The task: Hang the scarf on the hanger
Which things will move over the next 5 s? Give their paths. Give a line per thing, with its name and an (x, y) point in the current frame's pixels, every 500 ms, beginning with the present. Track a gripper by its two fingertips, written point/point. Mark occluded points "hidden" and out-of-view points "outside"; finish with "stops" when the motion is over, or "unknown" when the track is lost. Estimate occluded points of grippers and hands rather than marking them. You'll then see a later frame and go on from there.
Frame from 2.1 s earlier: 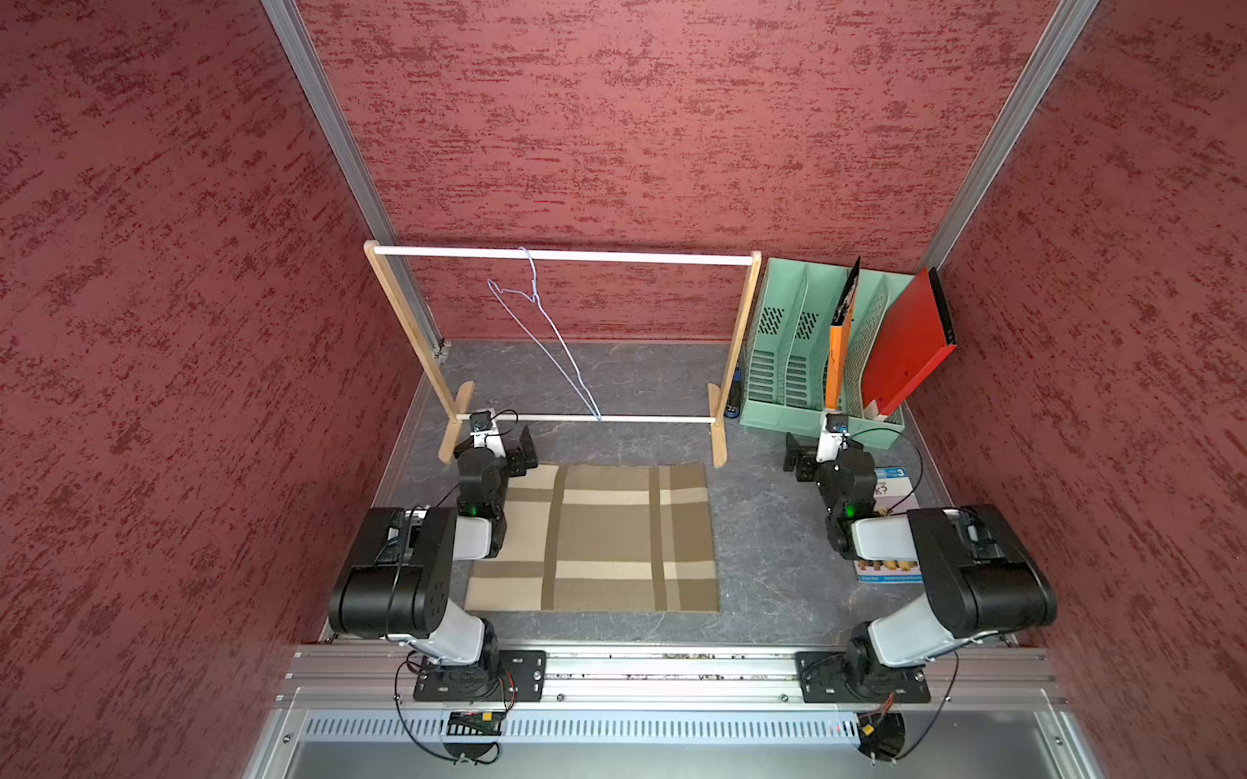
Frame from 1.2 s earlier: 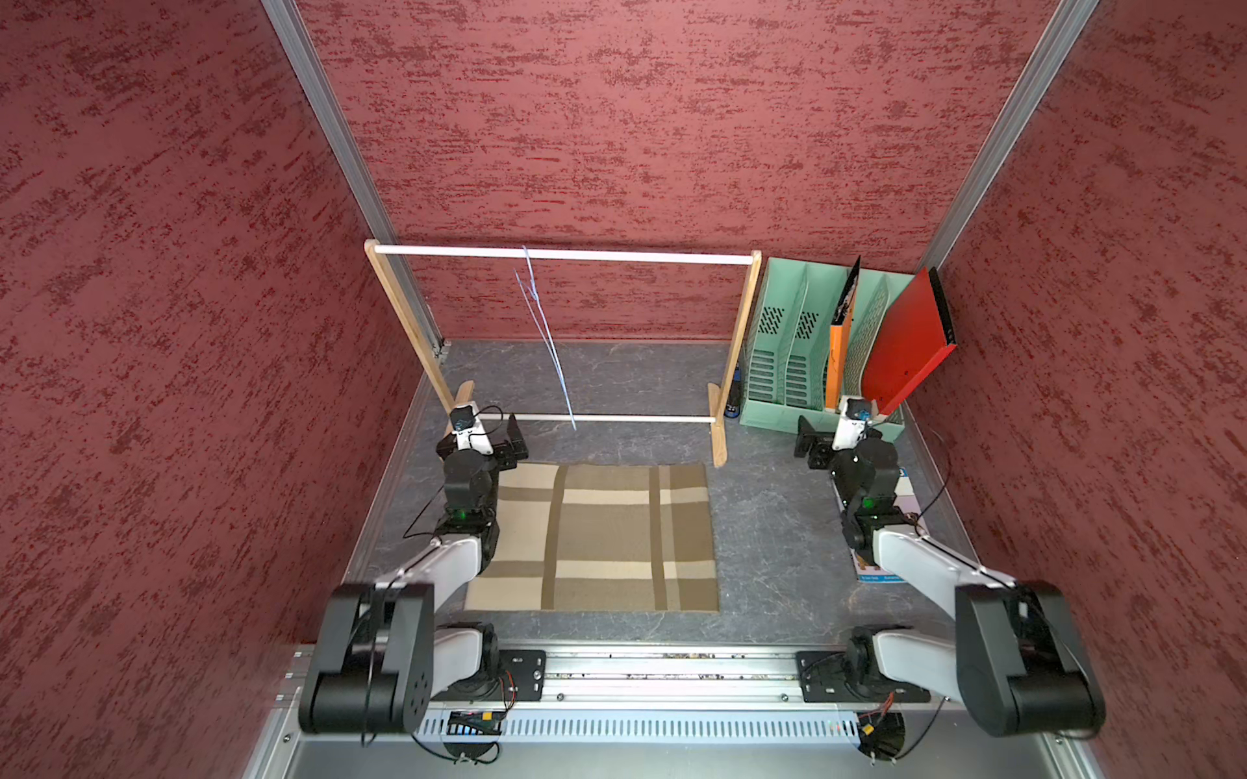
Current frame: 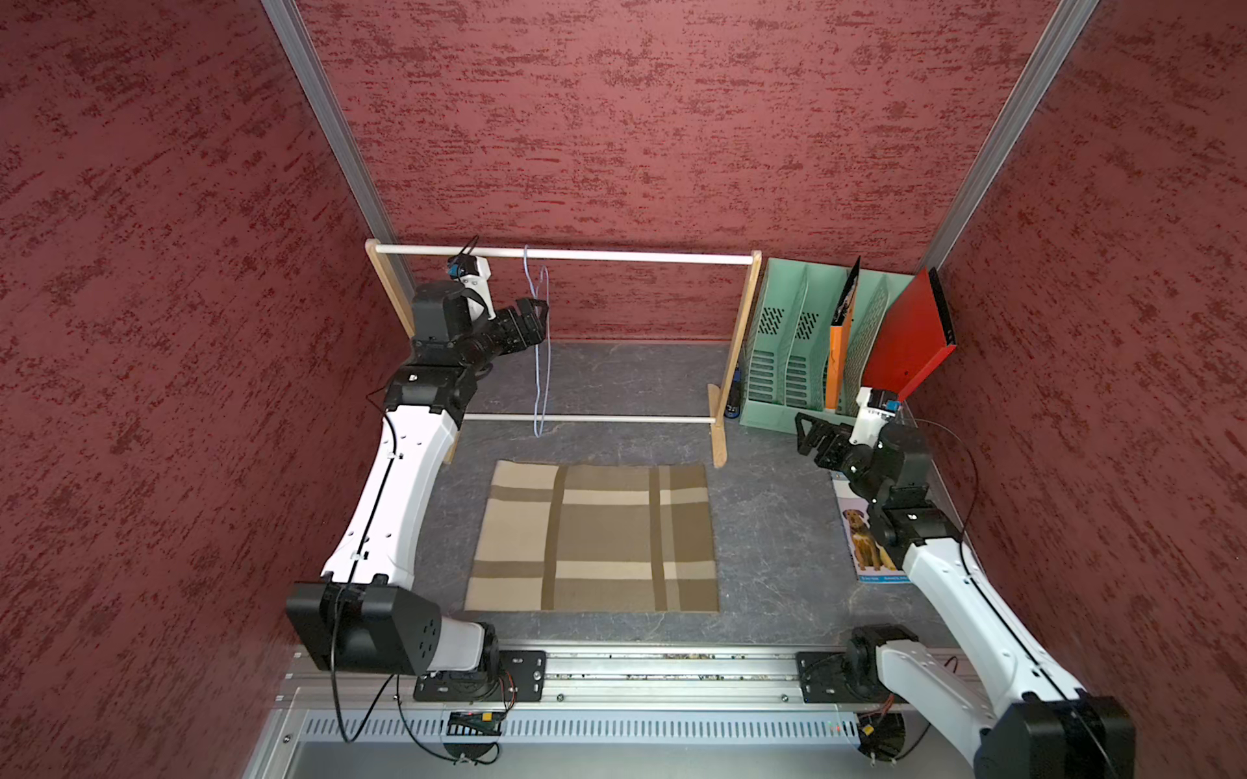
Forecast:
light blue wire hanger: (540, 343) (536, 337) (532, 334) (535, 333) (527, 334) (536, 402) (554, 462) (576, 511) (577, 517) (577, 523) (578, 530)
robot's left gripper: (504, 315)/(545, 305) (517, 308)/(542, 303) (529, 308)/(537, 307) (533, 305)/(535, 304) (521, 296)/(523, 296) (531, 372)/(534, 372) (556, 464)/(558, 464) (576, 500)/(578, 500) stops
robot's right gripper: (797, 416)/(838, 427) (797, 417)/(838, 427) (796, 418)/(837, 428) (796, 418)/(837, 429) (796, 418)/(836, 429) (782, 423)/(814, 437) (747, 452)/(768, 470) (712, 513)/(735, 533) (702, 514)/(726, 533) (694, 515)/(717, 535) (685, 512)/(705, 531)

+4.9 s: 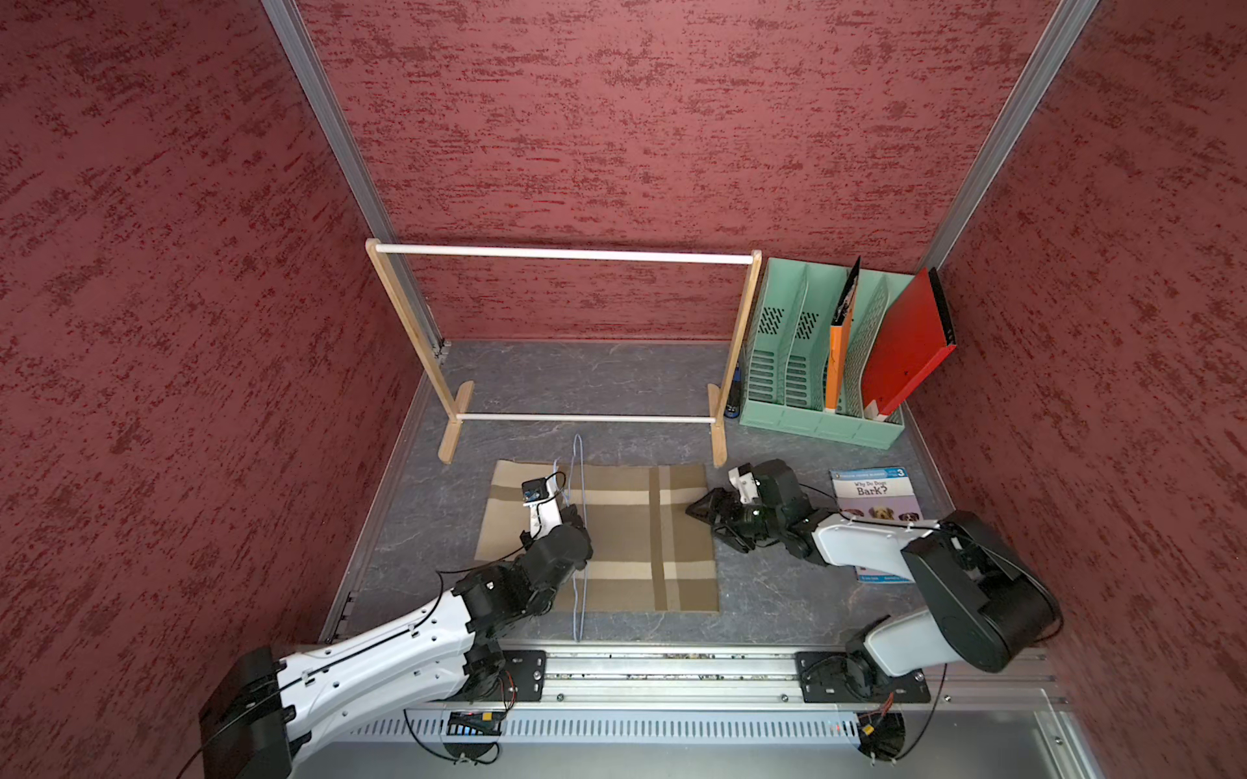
light blue wire hanger: (577, 530) (582, 531) (587, 530) (591, 530) (592, 530) (591, 530) (591, 530) (591, 529) (596, 527) stops
brown plaid scarf: (596, 538) (596, 538) (596, 538) (595, 537) (588, 535) (576, 535) (564, 534) stops
robot's left gripper: (573, 509)/(575, 509) (575, 510)/(577, 509) (586, 507)/(588, 507) (591, 505)/(593, 505) (591, 504)/(593, 504) (586, 505)/(588, 504) (586, 505)/(588, 504) (586, 505)/(588, 504) (597, 503)/(598, 502) stops
robot's right gripper: (687, 512)/(708, 532) (683, 517)/(695, 528) (683, 523)/(699, 537) (690, 532)/(697, 537) (637, 519)/(638, 521) (585, 510)/(586, 511) (564, 513)/(569, 518) (599, 495)/(608, 503) (626, 489)/(635, 503) (603, 464)/(609, 485) (589, 462)/(593, 476)

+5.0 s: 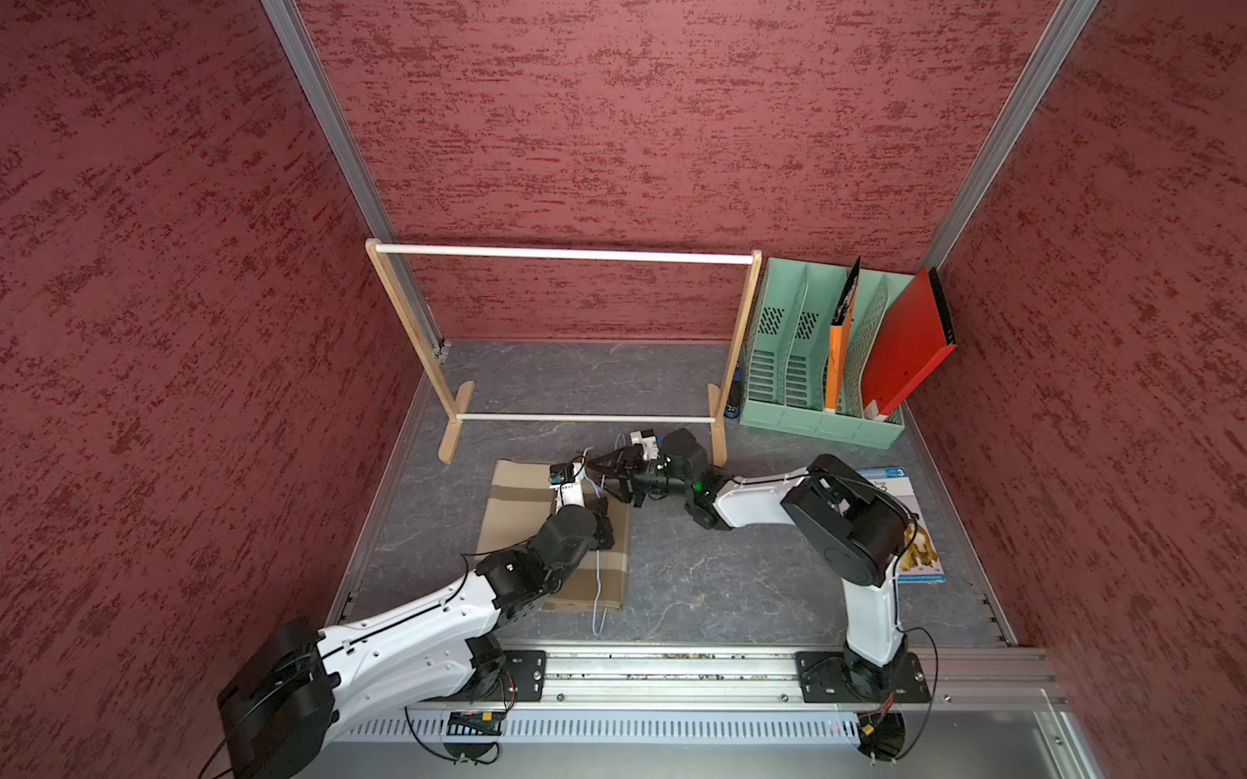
light blue wire hanger: (604, 528) (611, 527) (618, 526) (624, 525) (629, 522) (631, 522) (631, 521) (625, 519) (610, 515) stops
brown plaid scarf: (557, 534) (557, 534) (557, 534) (558, 534) (559, 534) (559, 534) (558, 534) (552, 533) (538, 531) stops
robot's left gripper: (604, 501)/(606, 501) (608, 500)/(619, 500) (590, 487)/(613, 493) (543, 487)/(569, 476) (548, 513)/(571, 498) (554, 525)/(578, 511) (562, 520)/(565, 519) (545, 499)/(547, 498) (501, 501)/(503, 500) (481, 496)/(485, 494) (471, 506)/(496, 492)
robot's right gripper: (589, 462)/(593, 476) (595, 472)/(596, 473) (614, 470)/(614, 471) (619, 472)/(619, 474) (619, 476)/(620, 477) (620, 478)/(621, 479) (622, 480)/(623, 481) (609, 477)/(609, 479) stops

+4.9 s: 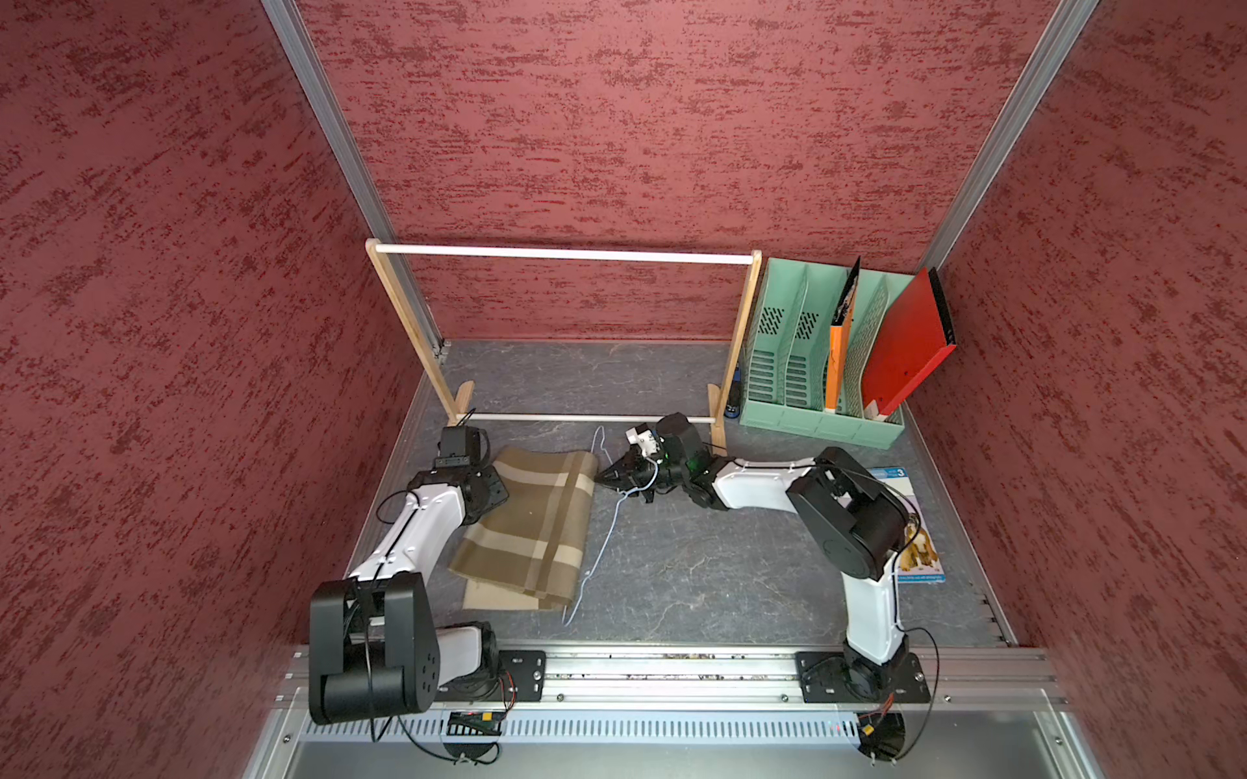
light blue wire hanger: (604, 514) (608, 508) (612, 506) (612, 506) (612, 506) (613, 506) (611, 501) (609, 479) (610, 443) (618, 402) (626, 360)
brown plaid scarf: (528, 528) (530, 528) (534, 528) (534, 528) (534, 528) (535, 528) (538, 526) (553, 518) (575, 502) (595, 469) (615, 436)
robot's left gripper: (477, 504)/(495, 494) (496, 466)/(527, 451) (596, 504)/(624, 503) (618, 510)/(635, 511) (632, 507)/(634, 507) (634, 507)/(636, 508) (632, 506)/(634, 507) (622, 477)/(624, 477) (619, 424)/(620, 423) (628, 368)/(630, 367) (637, 325)/(638, 324)
robot's right gripper: (597, 477)/(598, 478) (606, 473)/(607, 474) (609, 469)/(609, 470) (609, 470)/(610, 471) (610, 469)/(611, 470) (616, 449)/(625, 462) (630, 423)/(642, 442) (688, 414)/(700, 434) (725, 422)/(739, 443) (736, 423)/(750, 442) (734, 421)/(749, 438)

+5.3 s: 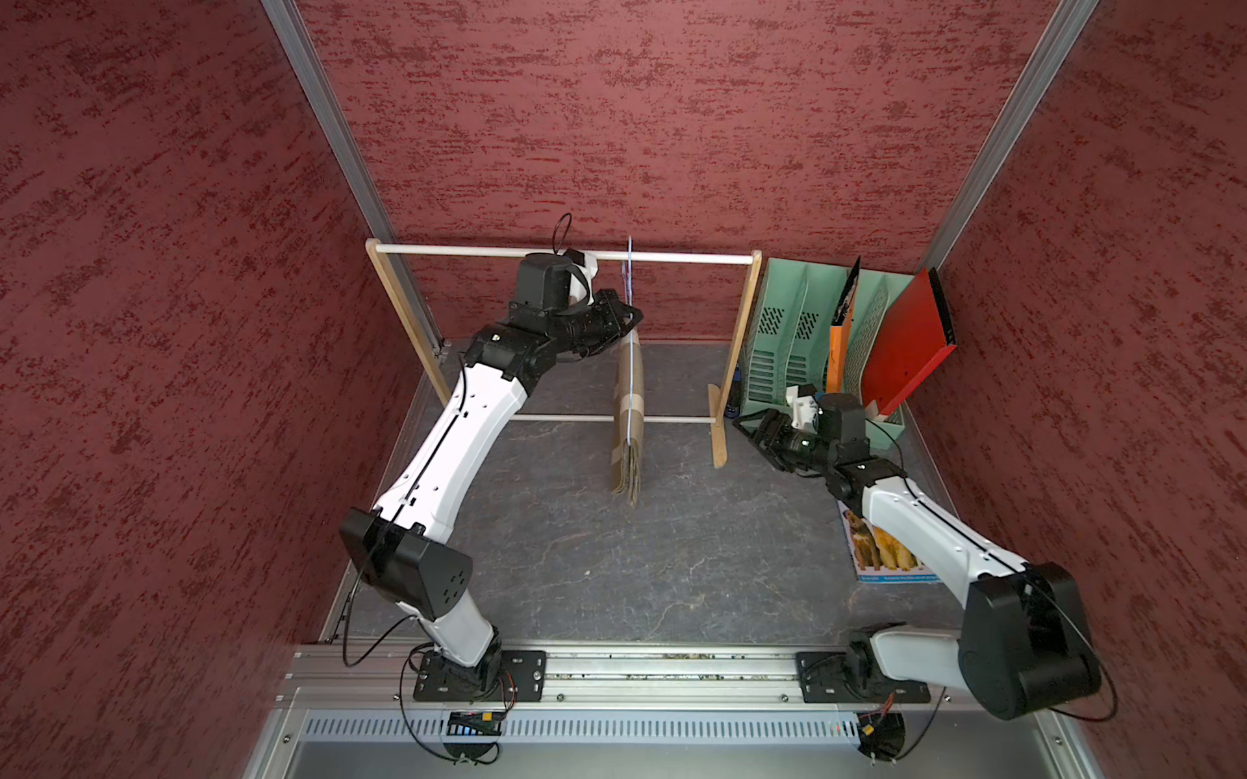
brown plaid scarf: (627, 417) (633, 411) (631, 407) (637, 395) stops
robot's left gripper: (639, 315)/(640, 314) (643, 311)/(644, 310) (641, 319)/(645, 316) (632, 321)/(643, 312) (571, 353)/(603, 341) (474, 433)/(522, 411) (436, 490)/(486, 462) (435, 485)/(485, 460) (446, 471)/(496, 451) (475, 450)/(523, 442) (482, 430)/(529, 426)
robot's right gripper: (735, 421)/(749, 438) (736, 420)/(750, 437) (736, 420)/(751, 437) (736, 420)/(751, 436) (765, 399)/(790, 415) (819, 392)/(864, 407) (834, 449)/(884, 466) (823, 446)/(873, 456) (817, 440)/(867, 445) (807, 433)/(855, 436) (792, 429)/(837, 430)

